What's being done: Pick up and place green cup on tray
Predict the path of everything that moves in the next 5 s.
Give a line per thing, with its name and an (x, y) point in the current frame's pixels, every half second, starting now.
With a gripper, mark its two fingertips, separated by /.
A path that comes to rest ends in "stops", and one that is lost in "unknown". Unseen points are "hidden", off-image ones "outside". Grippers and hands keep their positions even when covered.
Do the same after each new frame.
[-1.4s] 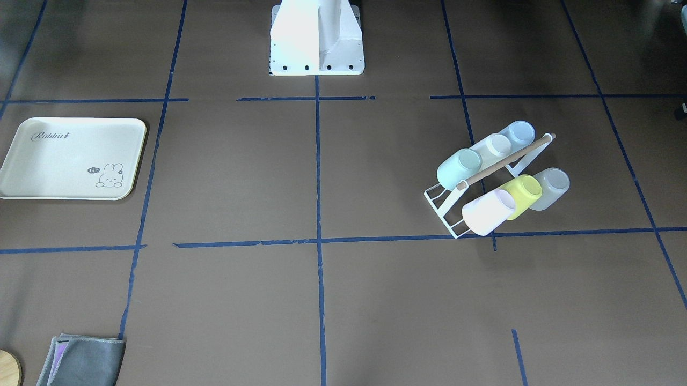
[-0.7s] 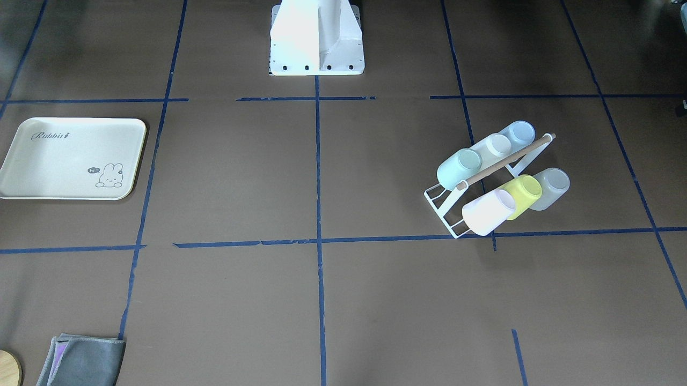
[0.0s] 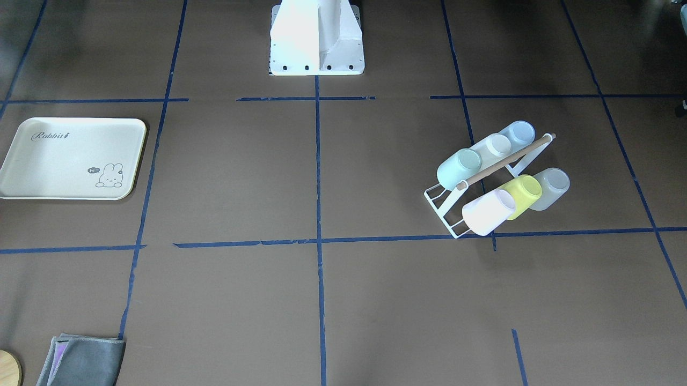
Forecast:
white rabbit tray: (73, 158) (73, 158) (73, 158) (73, 158) (73, 158) (75, 158) (77, 159) (95, 159) (159, 157) (219, 157) (274, 159)
robot's right gripper: outside outside outside (8, 152)/outside (20, 152)/outside (22, 152)/outside (14, 154)/(9, 154) (24, 155)/(22, 155) (80, 157)/(78, 157) (175, 161)/(173, 161) (240, 158)/(239, 158)

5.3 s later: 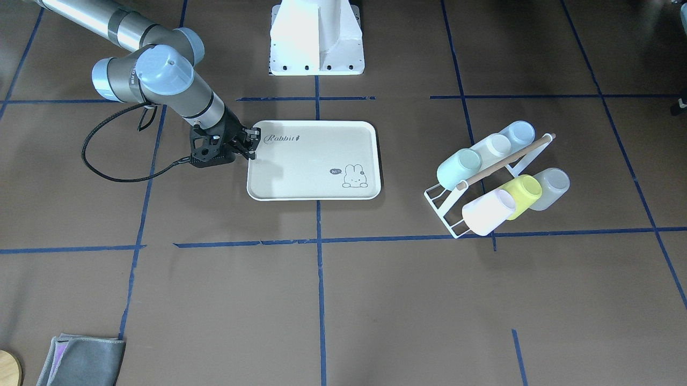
robot's left gripper: outside/(672, 111) outside/(672, 111) outside/(672, 113) outside/(651, 108) (623, 125)/(585, 101) (520, 135)/(483, 107) (450, 138)/(420, 115) (430, 147)/(418, 128) (409, 155)/(417, 142) (414, 167)/(431, 152) (431, 173)/(451, 155)
robot's right gripper: (252, 157)/(250, 157) (257, 157)/(255, 158) (262, 156)/(248, 159) (230, 153)/(196, 158) (182, 157)/(148, 163) (166, 159)/(131, 165) (154, 156)/(119, 162) (138, 152)/(102, 158) (126, 154)/(91, 159) (116, 153)/(81, 159) (116, 153)/(80, 158)

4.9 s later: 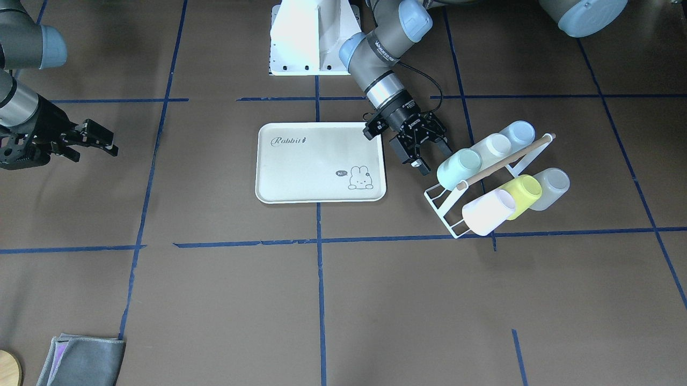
mint green cup: (458, 168) (458, 168) (458, 168) (459, 168) (460, 167) (462, 166) (464, 165) (463, 156) (460, 138) (456, 121) (420, 128)
robot's left gripper: (429, 173)/(449, 155) (440, 175)/(461, 155) (445, 178)/(466, 157) (448, 180)/(468, 160) (449, 182)/(469, 162) (449, 183)/(469, 163) (451, 182)/(468, 165) (462, 174)/(477, 160) (471, 150)/(484, 139) (458, 125)/(462, 122) (429, 119)/(406, 122)

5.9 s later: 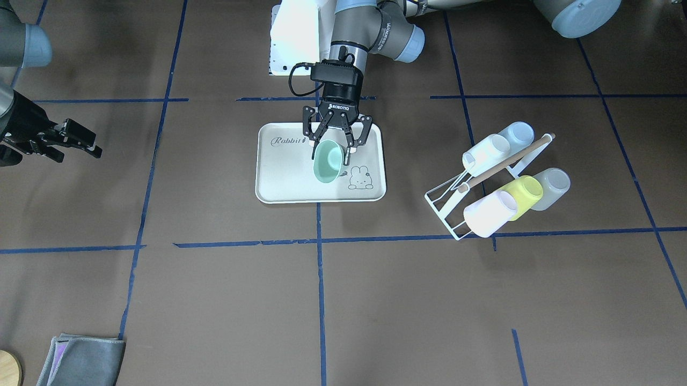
mint green cup: (330, 161) (325, 160) (321, 160) (317, 160) stops
robot's left gripper: (346, 165)/(317, 160) (332, 162)/(305, 155) (332, 165)/(306, 158) (331, 165)/(305, 159) (330, 162)/(302, 154) (332, 157)/(303, 149) (332, 155)/(302, 147) (334, 154)/(301, 145) (333, 148)/(295, 137) (333, 113)/(289, 97) (394, 137)/(343, 128)
robot's right gripper: (100, 155)/(64, 159) (100, 153)/(64, 157) (100, 152)/(65, 157) (101, 152)/(65, 157) (101, 151)/(65, 156) (101, 149)/(66, 154) (102, 147)/(66, 153) (101, 147)/(65, 153) (101, 148)/(65, 153) (100, 148)/(64, 154) (77, 155)/(41, 159)

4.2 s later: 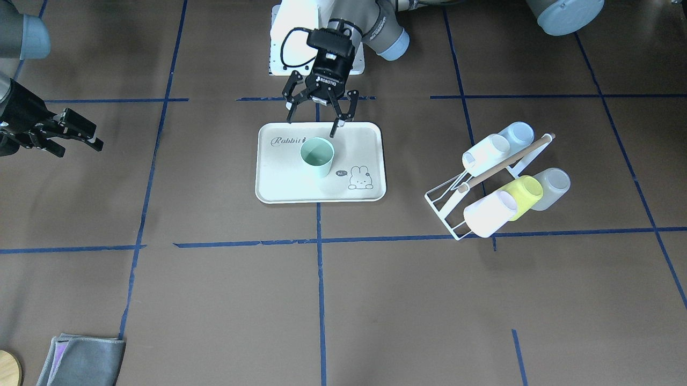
robot's left gripper: (329, 136)/(290, 123) (357, 116)/(310, 101) (424, 162)/(370, 155) (524, 213)/(468, 206) (630, 200)/(578, 195) outside/(682, 147) outside outside outside/(685, 85) outside outside
robot's right gripper: (101, 148)/(65, 154) (94, 150)/(58, 155) (61, 158)/(24, 161) (36, 164)/outside (2, 173)/outside outside outside outside outside outside outside

